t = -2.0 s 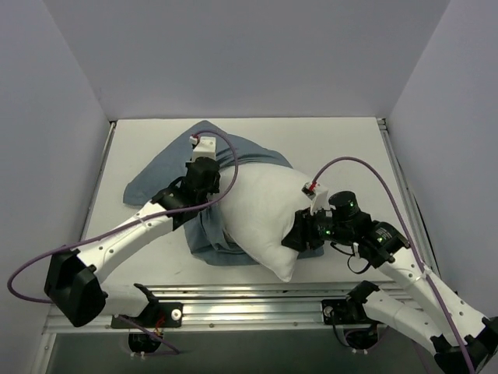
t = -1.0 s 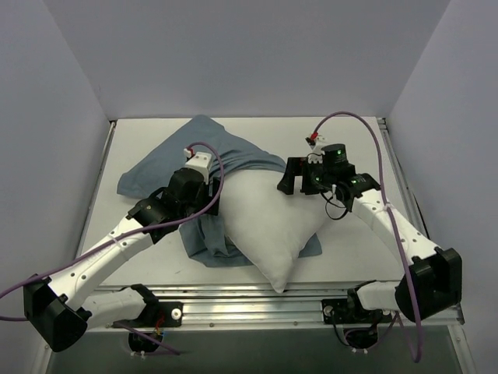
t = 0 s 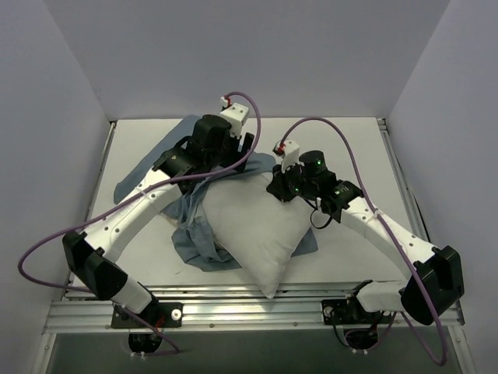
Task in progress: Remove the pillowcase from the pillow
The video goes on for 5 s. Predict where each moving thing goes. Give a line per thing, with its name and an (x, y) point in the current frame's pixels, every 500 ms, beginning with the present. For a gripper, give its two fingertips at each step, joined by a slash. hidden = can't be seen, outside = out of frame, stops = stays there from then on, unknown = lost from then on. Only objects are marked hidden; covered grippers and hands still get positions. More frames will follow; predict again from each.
white pillow: (227, 199) (229, 200) (245, 209) (218, 191) (218, 191) (218, 189) (223, 181) (227, 173) (226, 171) (223, 167) (230, 170)
blue pillowcase: (195, 187) (195, 189) (201, 209) (185, 201) (183, 198) (180, 192) (185, 179) (190, 167) (189, 165) (188, 164) (191, 170)
robot's left gripper: (223, 146)/(246, 156) (243, 161)/(247, 163) (205, 139)/(205, 139) (195, 132)/(205, 134) (184, 149)/(212, 149) (187, 204)/(212, 202) (191, 179)/(217, 178) (164, 194)/(192, 190) (167, 208)/(194, 203) (186, 197)/(210, 193) (197, 187)/(197, 187)
robot's right gripper: (267, 189)/(269, 187) (266, 189)/(268, 187) (283, 180)/(286, 178) (288, 173)/(291, 172) (265, 193)/(292, 184) (263, 210)/(287, 202) (249, 230)/(273, 216) (235, 215)/(260, 193) (249, 198)/(251, 196) (244, 195)/(247, 193) (247, 192)/(249, 190)

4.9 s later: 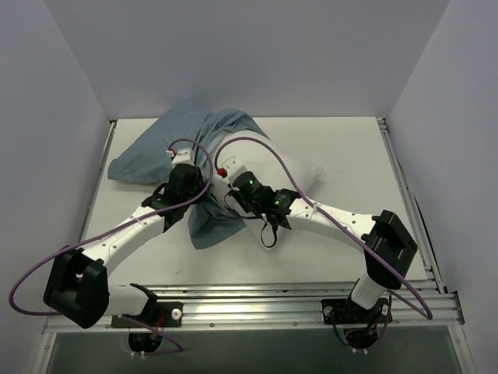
white pillow: (223, 166) (252, 182) (253, 210) (254, 223) (253, 224) (247, 227) (262, 223) (261, 220) (260, 217) (260, 215) (260, 213)
blue pillowcase: (188, 165) (202, 185) (212, 182) (218, 182) (210, 183) (207, 185) (208, 201) (201, 203) (197, 205) (200, 203) (203, 201)
robot's left gripper: (197, 190)/(205, 188) (179, 185)/(180, 185) (175, 188)/(185, 183) (175, 172)/(201, 168) (244, 158)/(266, 171) (239, 159)/(239, 159) (203, 144)/(203, 144) (199, 141)/(206, 139) (161, 146)/(184, 141) (163, 216)/(185, 210) (182, 222)/(202, 217)
robot's right gripper: (243, 196)/(245, 194) (267, 182)/(269, 181) (266, 212)/(269, 209) (261, 201)/(284, 186) (271, 198)/(293, 197) (261, 205)/(263, 205) (277, 195)/(279, 193) (283, 197)/(291, 193) (256, 205)/(281, 188) (230, 237)/(247, 210) (236, 216)/(238, 214)

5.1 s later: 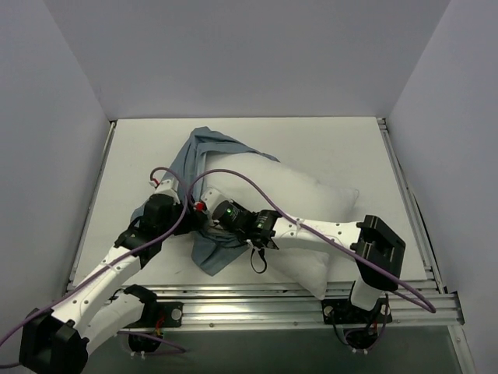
white pillow: (260, 213) (269, 214) (277, 224) (277, 226) (279, 222) (281, 219) (280, 219) (277, 227) (251, 252) (258, 258) (262, 259)
blue pillowcase: (203, 200) (209, 205) (217, 205) (217, 199) (211, 200) (212, 197) (209, 198) (209, 196) (207, 179) (215, 179) (218, 179)
robot's left gripper: (186, 220)/(205, 216) (185, 207)/(187, 207) (184, 186)/(186, 185) (180, 181)/(204, 176) (197, 204)/(216, 199) (189, 206)/(209, 201) (197, 214)/(213, 210) (184, 208)/(186, 207) (170, 210)/(174, 206) (188, 210)/(194, 208) (187, 216)/(192, 213)
robot's right gripper: (236, 216)/(238, 213) (255, 195)/(257, 193) (268, 198)/(270, 196) (256, 194)/(258, 193) (249, 192)/(251, 191) (250, 186)/(253, 184) (250, 185)/(252, 183) (260, 183)/(262, 181) (275, 204)/(276, 202) (219, 222)/(243, 199) (205, 214)/(228, 196)

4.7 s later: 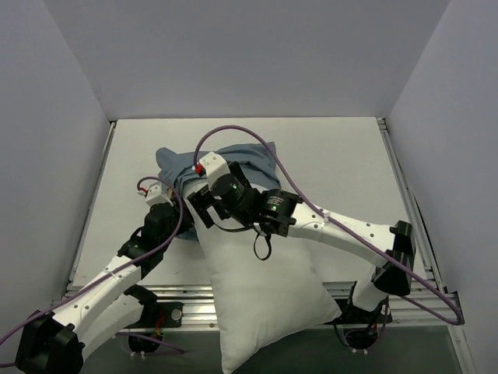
white pillow: (258, 258) (265, 259) (282, 262) (284, 262) (269, 258) (243, 252) (223, 256) (230, 259) (236, 265) (251, 266) (265, 260)
blue pillowcase: (216, 179) (219, 178) (221, 191) (208, 210) (191, 224) (173, 233) (163, 219) (159, 224) (159, 228) (168, 228) (176, 228)
robot's left gripper: (188, 213)/(194, 211) (175, 220)/(193, 213) (176, 181)/(200, 179) (200, 184)/(200, 184) (175, 165)/(175, 165) (149, 173)/(149, 173) (149, 169)/(149, 169) (152, 177)/(152, 177) (153, 187)/(153, 187) (147, 182)/(147, 182) (137, 179)/(137, 179)
robot's right gripper: (202, 209)/(230, 187) (217, 209)/(219, 207) (229, 218)/(231, 216) (232, 221)/(234, 218) (262, 217)/(264, 214) (294, 190)/(296, 189) (257, 194)/(272, 184) (189, 224)/(211, 201) (189, 229)/(191, 227) (220, 239)/(222, 236) (260, 208)/(261, 206)

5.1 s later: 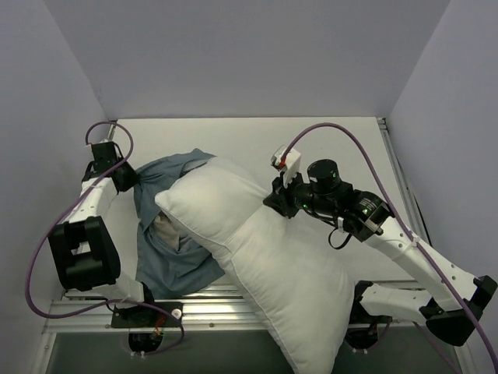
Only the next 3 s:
white pillow: (266, 255) (295, 190) (308, 198) (314, 206) stops
blue pillowcase: (177, 228) (182, 213) (164, 199) (168, 204) (171, 207) stops
robot's left gripper: (137, 180)/(137, 180) (131, 169)/(131, 169) (111, 131)/(111, 131) (196, 211)/(197, 211) (170, 171)/(197, 167) (70, 165)/(109, 159) (9, 207)/(50, 191)
robot's right gripper: (264, 201)/(266, 199) (300, 147)/(303, 146) (306, 139)/(309, 139) (318, 143)/(321, 143) (312, 125)/(343, 127) (404, 113)/(451, 124) (429, 149)/(481, 162)

